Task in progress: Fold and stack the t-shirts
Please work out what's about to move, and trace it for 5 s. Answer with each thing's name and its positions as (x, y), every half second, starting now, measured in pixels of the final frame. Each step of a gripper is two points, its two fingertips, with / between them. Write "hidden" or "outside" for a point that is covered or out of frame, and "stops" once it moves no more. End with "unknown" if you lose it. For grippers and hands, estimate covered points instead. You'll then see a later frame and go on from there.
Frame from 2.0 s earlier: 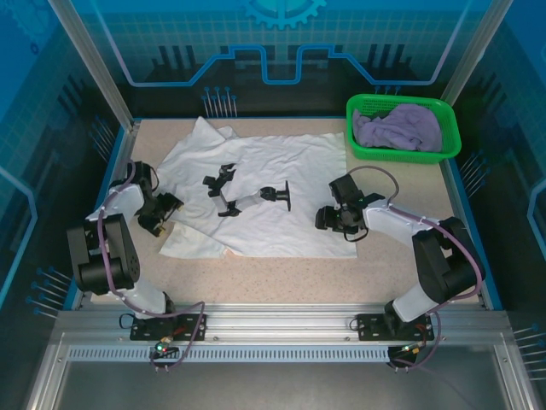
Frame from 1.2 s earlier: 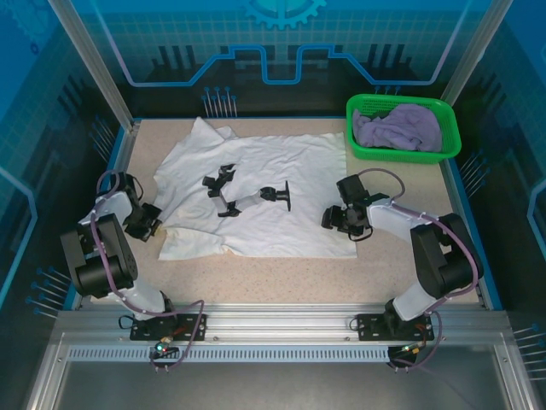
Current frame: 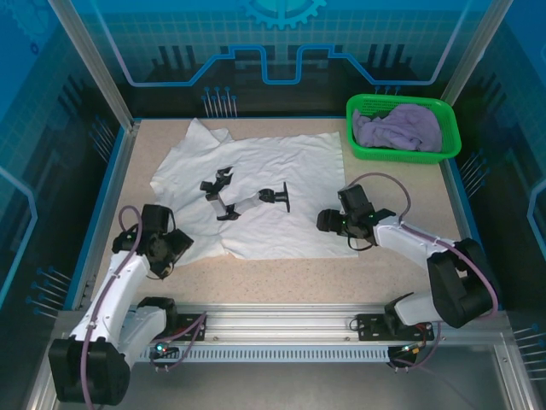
white t-shirt with robot arm print: (252, 196) (252, 196) (252, 196) (252, 196) (251, 195) (250, 189) (250, 181) stops
robot's left gripper: (168, 266)/(185, 246) (165, 272)/(173, 256) (170, 261)/(170, 260) (170, 260)/(170, 260) (168, 258)/(168, 257) (160, 233)/(160, 232) (165, 197)/(166, 197) (160, 194)/(174, 175) (144, 223)/(156, 201) (155, 235)/(161, 216) (158, 227)/(159, 226)
robot's right gripper: (322, 222)/(341, 225) (325, 223)/(343, 227) (348, 236)/(363, 243) (354, 252)/(364, 257) (356, 252)/(356, 252) (352, 222)/(353, 222) (346, 189)/(347, 189) (349, 190)/(350, 190) (340, 186)/(352, 194) (314, 206)/(325, 209) (323, 211)/(333, 215)

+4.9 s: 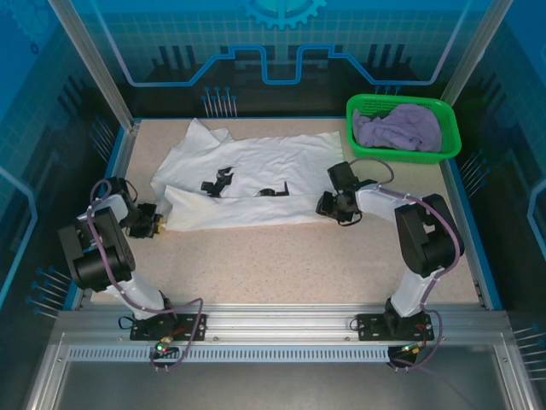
robot's left gripper: (160, 228)/(161, 225) (140, 236)/(140, 233) (134, 231)/(141, 207) (185, 208)/(209, 190) (198, 216)/(213, 196) (205, 209)/(209, 201) (207, 210)/(208, 209) (203, 253)/(207, 244) (191, 218)/(201, 197) (204, 191)/(227, 183) (206, 196)/(226, 197)
robot's right gripper: (321, 211)/(331, 215) (326, 208)/(334, 213) (326, 206)/(338, 214) (314, 197)/(332, 206) (306, 200)/(325, 206) (307, 195)/(326, 200) (306, 199)/(323, 203) (301, 209)/(316, 212) (300, 212)/(315, 216) stops

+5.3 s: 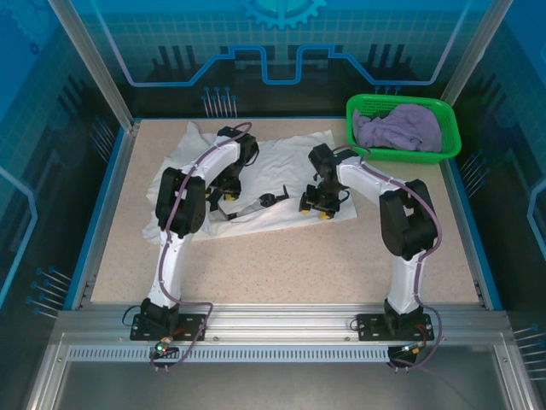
robot's left gripper: (204, 198)/(223, 200) (206, 203)/(214, 204) (205, 202)/(207, 202) (190, 219)/(190, 219) (181, 255)/(183, 252) (162, 263)/(177, 245) (162, 261)/(178, 241) (166, 268)/(180, 248) (167, 268)/(180, 251) (166, 267)/(178, 251) (168, 264)/(177, 247)
robot's right gripper: (305, 213)/(319, 217) (305, 214)/(319, 219) (304, 214)/(317, 219) (295, 211)/(306, 215) (243, 208)/(252, 208) (217, 226)/(230, 223) (209, 219)/(222, 216) (208, 227)/(219, 224) (209, 226)/(212, 225) (212, 226)/(213, 225) (214, 228)/(215, 227)

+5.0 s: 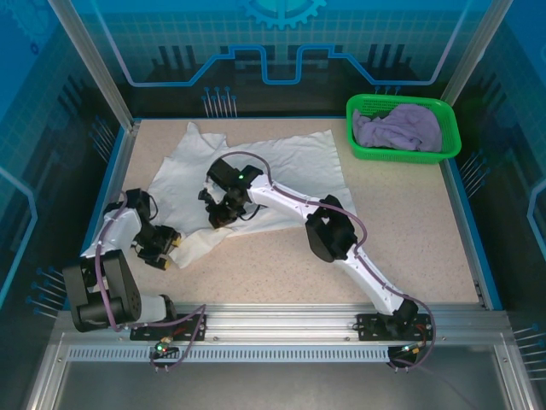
robot's left gripper: (168, 264)/(177, 247) (170, 266)/(177, 249) (175, 257)/(178, 246) (177, 253)/(177, 253) (175, 233)/(175, 232) (168, 198)/(168, 197) (172, 168)/(174, 165) (164, 224)/(174, 211) (166, 248)/(173, 231) (161, 247)/(164, 240) (156, 235)/(156, 235)
robot's right gripper: (214, 228)/(215, 227) (217, 230)/(218, 230) (218, 231)/(218, 231) (218, 231)/(218, 231) (222, 220)/(222, 220) (225, 187)/(226, 186) (231, 179)/(239, 178) (306, 182)/(322, 184) (333, 211)/(347, 215) (337, 217)/(350, 221) (343, 218)/(353, 222)

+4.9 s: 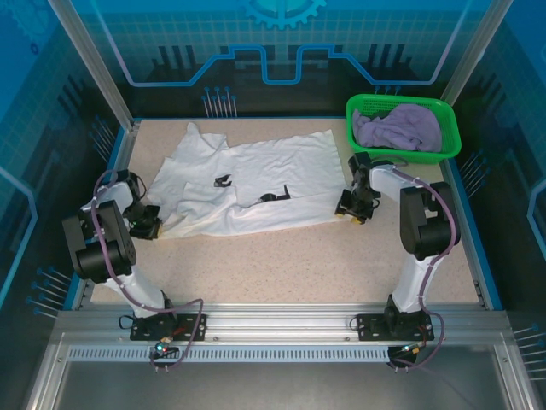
white t-shirt with robot arm print: (246, 184) (242, 187) (242, 187) (242, 188) (241, 188) (241, 188) (243, 188) (245, 187) (247, 187) (249, 192) (251, 197)
robot's left gripper: (158, 235)/(158, 235) (148, 249)/(148, 248) (146, 226)/(155, 209) (168, 233)/(176, 217) (170, 212)/(172, 207) (166, 215)/(174, 203) (176, 216)/(178, 215) (179, 193)/(186, 187) (158, 204)/(166, 195) (164, 253)/(171, 242) (149, 262)/(155, 247)
robot's right gripper: (341, 217)/(352, 221) (348, 219)/(358, 225) (329, 206)/(341, 210) (317, 209)/(327, 213) (317, 212)/(327, 215) (321, 216)/(331, 219) (324, 216)/(333, 219) (328, 216)/(338, 220) (330, 215)/(340, 220) (337, 217)/(345, 222) (341, 227)/(353, 235)

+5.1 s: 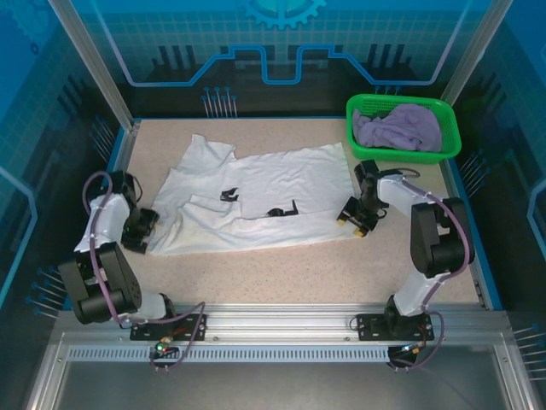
robot's left gripper: (145, 248)/(154, 230) (184, 195)/(198, 183) (190, 197)/(202, 189) (191, 196)/(202, 188) (191, 200)/(199, 195) (189, 199)/(200, 194) (190, 198)/(200, 194) (187, 198)/(197, 195) (194, 199)/(196, 198) (195, 190)/(195, 189) (192, 178)/(194, 178)
robot's right gripper: (342, 224)/(353, 232) (251, 192)/(263, 194) (231, 206)/(241, 205) (235, 206)/(241, 206) (235, 206)/(241, 206) (236, 207)/(241, 206) (236, 207)/(241, 207) (237, 208)/(242, 208) (237, 208)/(242, 208) (237, 207)/(242, 207) (244, 200)/(246, 200)

